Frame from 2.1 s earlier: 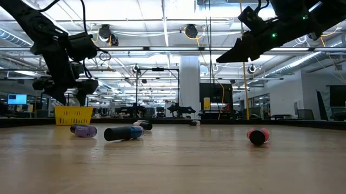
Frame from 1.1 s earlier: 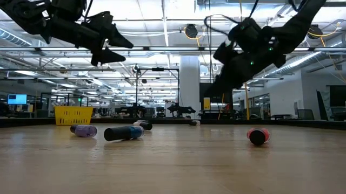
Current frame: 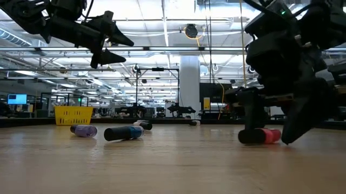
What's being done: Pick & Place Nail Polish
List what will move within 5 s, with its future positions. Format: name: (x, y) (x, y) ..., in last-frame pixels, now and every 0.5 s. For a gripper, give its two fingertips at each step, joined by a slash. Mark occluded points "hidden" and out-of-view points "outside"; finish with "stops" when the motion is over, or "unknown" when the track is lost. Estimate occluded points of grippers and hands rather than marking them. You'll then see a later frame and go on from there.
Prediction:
red nail polish bottle with black cap: (259, 136) (242, 135) (210, 95) (197, 80) (167, 79) (78, 100) (4, 126) (11, 126) (14, 126) (16, 126) (20, 127)
robot's left gripper: (128, 60)/(135, 45) (128, 60)/(135, 45) (127, 62)/(134, 48) (137, 66)/(142, 49) (144, 67)/(150, 52) (144, 68)/(151, 51) (142, 73)/(149, 58) (138, 83)/(145, 67) (53, 96)/(70, 93) (4, 111)/(25, 119) outside/(12, 133)
robot's right gripper: (280, 143)/(248, 141) (255, 142)/(244, 141) (218, 103)/(212, 101) (203, 84)/(202, 81) (201, 80)/(200, 77) (200, 77)/(200, 77) (200, 77)/(200, 76) (197, 72)/(197, 71) (197, 72)/(197, 71) (197, 73)/(197, 72) (199, 76)/(199, 76)

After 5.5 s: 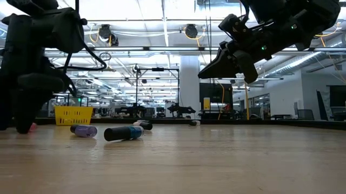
red nail polish bottle with black cap: (23, 127) (30, 127) (33, 127) (37, 126) (43, 126) (59, 104) (75, 82) (74, 88) hidden hidden hidden
robot's left gripper: outside/(16, 139) (21, 134)/(38, 138) (19, 135)/(37, 138) (26, 137)/(33, 138) (43, 128)/(48, 128) (84, 92)/(90, 91) (74, 84)/(80, 85) (72, 89)/(78, 90) (67, 95)/(80, 98) (84, 86)/(100, 85) (125, 50)/(134, 44)

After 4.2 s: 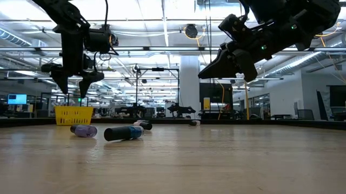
pale pink nail polish bottle with black cap: (195, 123) (195, 123) (195, 123) (195, 123) (195, 123) (194, 123) (194, 123) (193, 124) (200, 124) (214, 124) (219, 124)
robot's left gripper: (66, 95)/(82, 99) (106, 66)/(119, 63) (123, 44)/(131, 38) (117, 61)/(125, 56) (126, 70)/(131, 65) (134, 53)/(138, 44) (134, 54)/(138, 45) (134, 54)/(138, 45) (134, 55)/(138, 46) (133, 57)/(137, 48) (133, 58)/(136, 49)
robot's right gripper: (199, 76)/(199, 76) (198, 75)/(198, 75) (198, 76)/(199, 76) (196, 75)/(196, 75) (195, 90)/(198, 89) (184, 106)/(189, 107) (192, 118)/(198, 119) (191, 120)/(193, 123) (192, 126)/(190, 125) (197, 123)/(193, 118) (214, 104)/(210, 102)

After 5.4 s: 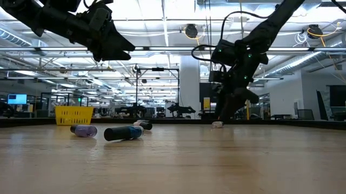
pale pink nail polish bottle with black cap: (218, 124) (214, 124) (212, 124) (209, 124) (206, 124) (203, 124) (198, 124) (184, 105) (172, 77) (168, 72) (168, 72)
robot's left gripper: (133, 58)/(136, 50) (133, 58)/(136, 50) (133, 58)/(136, 50) (133, 58)/(136, 50) (132, 58)/(136, 50) (132, 59)/(136, 50) (132, 59)/(136, 50) (133, 60)/(137, 49) (143, 79)/(151, 64) (154, 78)/(162, 61) (177, 81)/(186, 63)
robot's right gripper: (220, 118)/(215, 116) (221, 125)/(217, 123) (216, 123)/(215, 122) (210, 120)/(211, 120) (213, 131)/(214, 129) (208, 129)/(210, 128) (209, 129)/(210, 128) (192, 108)/(193, 107) (180, 82)/(180, 80) (177, 77)/(177, 76) (176, 77)/(177, 75)

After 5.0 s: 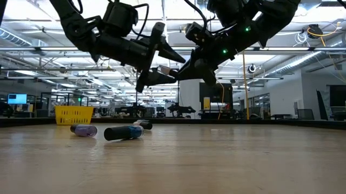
pale pink nail polish bottle with black cap: (168, 72) (168, 72) (167, 69) (165, 62) hidden hidden hidden hidden hidden hidden hidden
robot's left gripper: (177, 81)/(186, 63) (180, 78)/(185, 65) (181, 75)/(182, 72) (176, 64)/(177, 62) (171, 50)/(172, 50) (158, 52)/(158, 54) (122, 56)/(123, 56) (90, 79)/(92, 78) (73, 99)/(77, 98) (71, 100)/(78, 98) (75, 98)/(82, 96)
robot's right gripper: (176, 77)/(177, 75) (177, 78)/(177, 76) (177, 78)/(178, 76) (183, 81)/(186, 75) (198, 47)/(198, 50) (209, 45)/(210, 49) (209, 45)/(210, 49) (209, 45)/(210, 49) (209, 45)/(210, 49) (209, 45)/(210, 49) (206, 48)/(208, 51)

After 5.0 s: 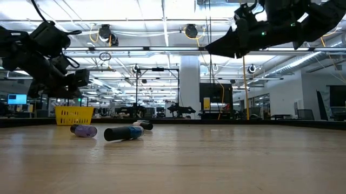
robot's left gripper: (75, 98)/(82, 96) (79, 96)/(86, 94) (88, 91)/(94, 89) (95, 91)/(99, 89) (118, 78)/(121, 76) (147, 97)/(151, 99) (149, 115)/(151, 116) (141, 125)/(141, 126) (141, 126)/(141, 127) (140, 127)/(141, 127) (138, 127)/(138, 127)
robot's right gripper: (206, 48)/(208, 51) (175, 73)/(180, 76) (144, 102)/(150, 104) (144, 109)/(149, 110) (169, 47)/(169, 52) (203, 27)/(202, 31) (208, 31)/(206, 36) stops

